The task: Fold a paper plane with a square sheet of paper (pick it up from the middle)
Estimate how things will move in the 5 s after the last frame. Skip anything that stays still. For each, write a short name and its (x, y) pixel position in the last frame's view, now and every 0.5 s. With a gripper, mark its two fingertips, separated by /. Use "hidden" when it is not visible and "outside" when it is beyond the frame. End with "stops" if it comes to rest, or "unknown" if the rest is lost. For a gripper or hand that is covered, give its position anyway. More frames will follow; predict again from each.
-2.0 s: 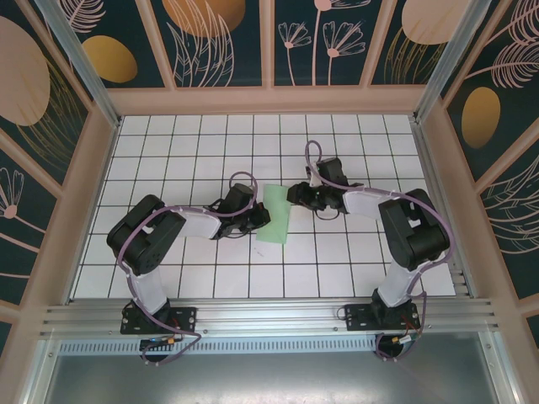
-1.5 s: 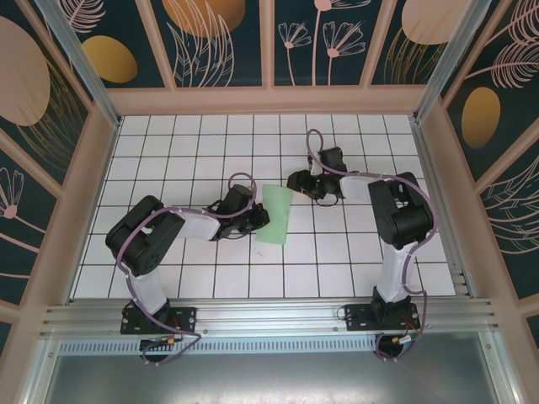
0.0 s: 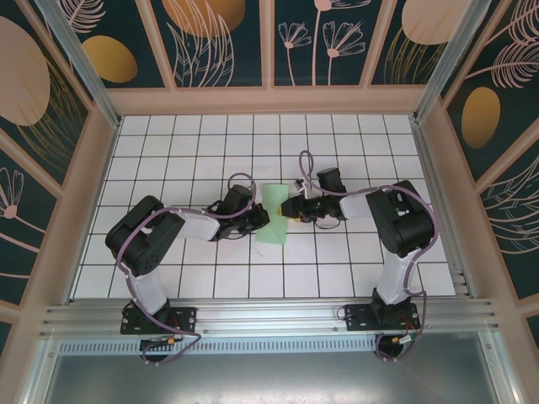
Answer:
light green paper sheet: (273, 214) (273, 214) (273, 214) (278, 206) (295, 186) (307, 183) (297, 203) (291, 215) stops
robot's left gripper: (267, 219)/(268, 219) (267, 219)/(268, 219) (267, 219)/(268, 219) (266, 217)/(269, 216) (242, 192)/(248, 189) (213, 196)/(217, 192) (197, 197)/(201, 194) (205, 200)/(211, 196) (267, 205)/(272, 202) (272, 218)/(279, 214) (272, 220)/(281, 215)
robot's right gripper: (278, 212)/(284, 215) (281, 216)/(283, 217) (279, 217)/(284, 219) (282, 222)/(282, 222) (307, 180)/(307, 180) (311, 204)/(312, 203) (285, 228)/(288, 226) (265, 228)/(280, 222) (304, 204)/(316, 207) (301, 212)/(311, 214) (305, 229)/(315, 231)

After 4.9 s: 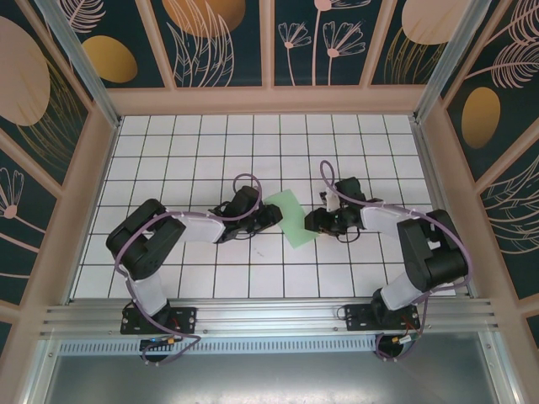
robot's left gripper: (271, 220)/(280, 216) (280, 212)/(289, 208) (278, 210)/(281, 209) (287, 210)/(288, 210) (284, 216)/(285, 216) (284, 216)/(285, 216) (284, 216)/(285, 216) (284, 216)/(285, 216) (285, 217)/(286, 217) (285, 216)/(287, 216) (290, 214)/(299, 217)
robot's right gripper: (305, 226)/(315, 229) (308, 220)/(319, 223) (308, 217)/(318, 220) (306, 215)/(316, 219) (305, 216)/(316, 219) (305, 218)/(315, 222) (306, 226)/(316, 230) (304, 225)/(313, 230) (301, 214)/(310, 218) (304, 212)/(305, 213) (306, 216)/(307, 216)

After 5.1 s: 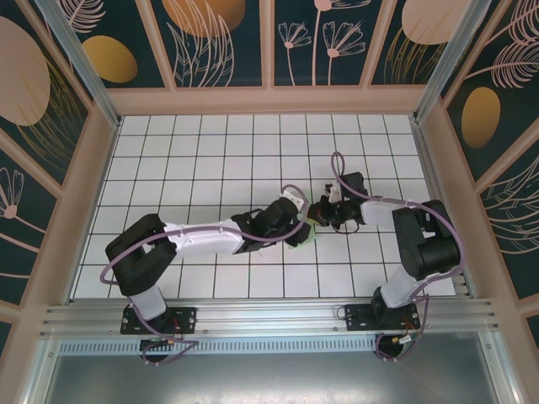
robot's left gripper: (295, 222)/(306, 227) (302, 235)/(315, 245) (307, 235)/(308, 236) (304, 233)/(305, 234) (298, 229)/(299, 229) (295, 223)/(295, 224) (294, 223)/(295, 224) (290, 217)/(291, 217) (287, 220)/(288, 220) (284, 215)/(285, 216) (284, 217)/(285, 217)
robot's right gripper: (306, 216)/(306, 217) (305, 214)/(306, 215) (305, 214)/(306, 215) (305, 213)/(307, 215) (304, 208)/(311, 213) (305, 194)/(308, 196) (292, 194)/(294, 194) stops

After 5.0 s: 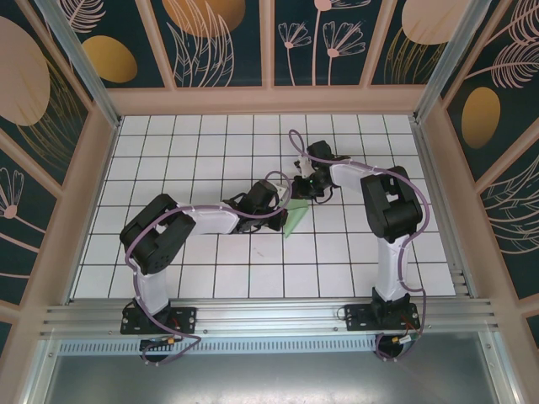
robot's right gripper: (291, 197)/(294, 197) (291, 197)/(294, 197) (291, 197)/(293, 197) (291, 197)/(293, 197) (290, 197)/(293, 197) (293, 182)/(298, 182) (299, 214)/(300, 214) (296, 214)/(297, 214) (298, 220)/(299, 220) (302, 209)/(304, 210) (301, 211)/(303, 212)

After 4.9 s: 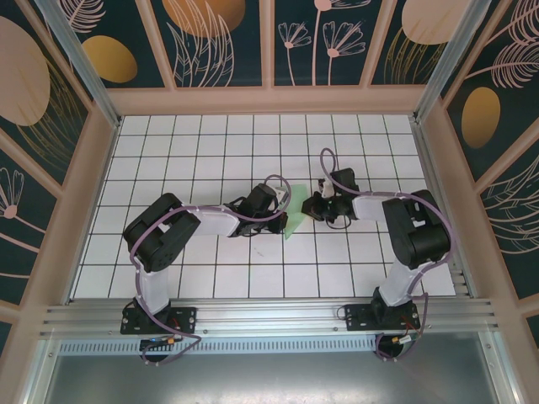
robot's right gripper: (301, 210)/(303, 211) (304, 208)/(306, 209) (305, 206)/(307, 207) (306, 204)/(308, 205) (293, 221)/(294, 221) (291, 223)/(292, 224) (290, 226)/(291, 227) (289, 229)/(291, 230) (286, 232)/(287, 232) stops

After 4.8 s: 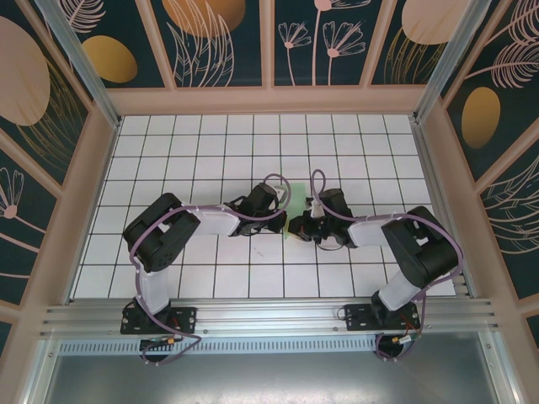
robot's left gripper: (283, 219)/(283, 219) (283, 219)/(283, 219) (283, 218)/(283, 218) (280, 217)/(283, 218) (272, 201)/(276, 202) (287, 213)/(287, 214) (281, 211)/(282, 211) stops
robot's right gripper: (286, 229)/(287, 230) (284, 237)/(284, 237) (293, 220)/(294, 221) (293, 215)/(294, 216) (293, 215)/(294, 215) (293, 215)/(294, 215) (293, 215)/(294, 215) (287, 207)/(289, 208) (284, 226)/(284, 227) (282, 229)/(283, 230) (281, 232)/(282, 233)

